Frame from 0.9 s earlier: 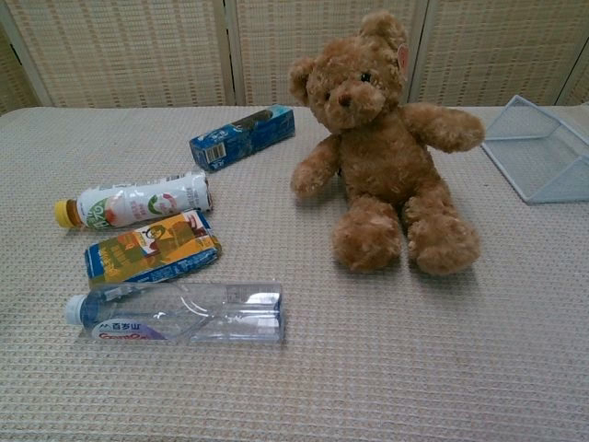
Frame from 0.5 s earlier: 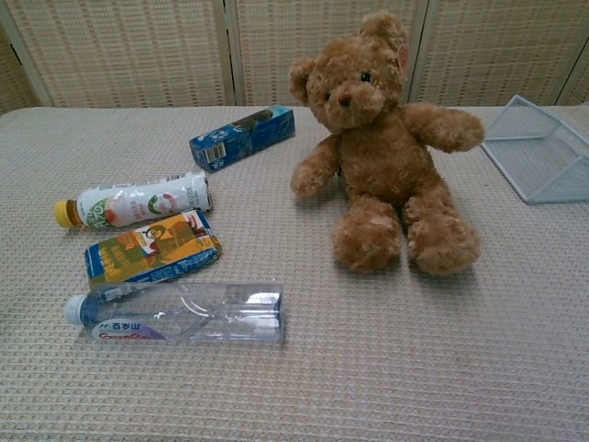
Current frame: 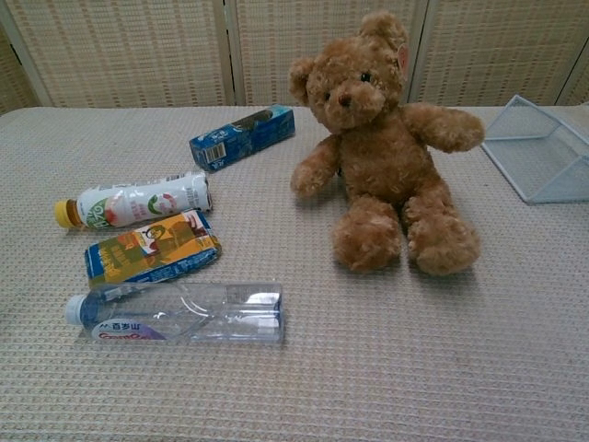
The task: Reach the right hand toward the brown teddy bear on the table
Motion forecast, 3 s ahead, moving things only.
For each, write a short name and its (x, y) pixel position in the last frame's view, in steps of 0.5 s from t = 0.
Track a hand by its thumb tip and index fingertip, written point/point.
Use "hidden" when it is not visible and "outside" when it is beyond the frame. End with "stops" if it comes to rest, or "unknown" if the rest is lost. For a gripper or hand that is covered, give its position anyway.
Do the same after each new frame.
right robot hand: outside (521, 146)/(502, 97) (483, 149)/(468, 107) (469, 146)/(460, 113) (470, 147)/(465, 116) (474, 138)/(468, 108) (475, 136)/(470, 108)

